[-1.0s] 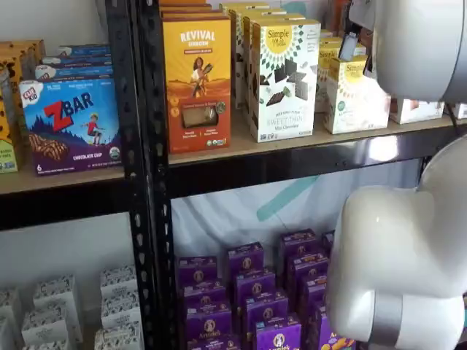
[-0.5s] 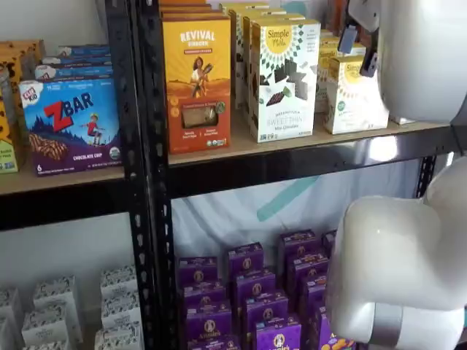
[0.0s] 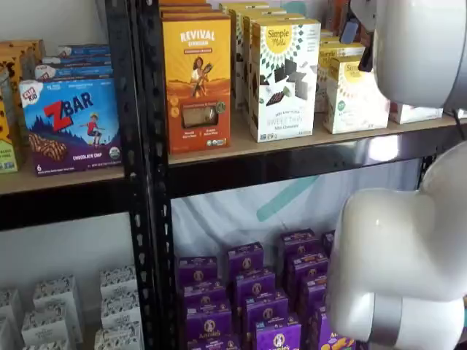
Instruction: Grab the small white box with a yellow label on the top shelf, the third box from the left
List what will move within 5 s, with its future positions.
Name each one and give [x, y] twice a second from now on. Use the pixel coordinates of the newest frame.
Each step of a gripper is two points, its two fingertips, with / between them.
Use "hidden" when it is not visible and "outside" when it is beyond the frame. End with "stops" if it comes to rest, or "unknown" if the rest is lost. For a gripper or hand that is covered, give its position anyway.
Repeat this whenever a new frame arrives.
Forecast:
small white box with yellow label: [358, 95] [358, 95] [358, 95] [358, 95] [358, 95] [358, 96] [359, 96] [359, 96] [360, 97] [364, 95] [369, 95]
robot gripper: [345, 43]/[364, 69] [343, 52]/[362, 78] [347, 57]/[367, 82] [348, 60]/[369, 86] [349, 61]/[366, 88] [350, 64]/[363, 90] [352, 69]/[361, 91] [354, 74]/[360, 93] [355, 78]/[360, 94] [359, 77]/[364, 92] [366, 76]/[370, 93]

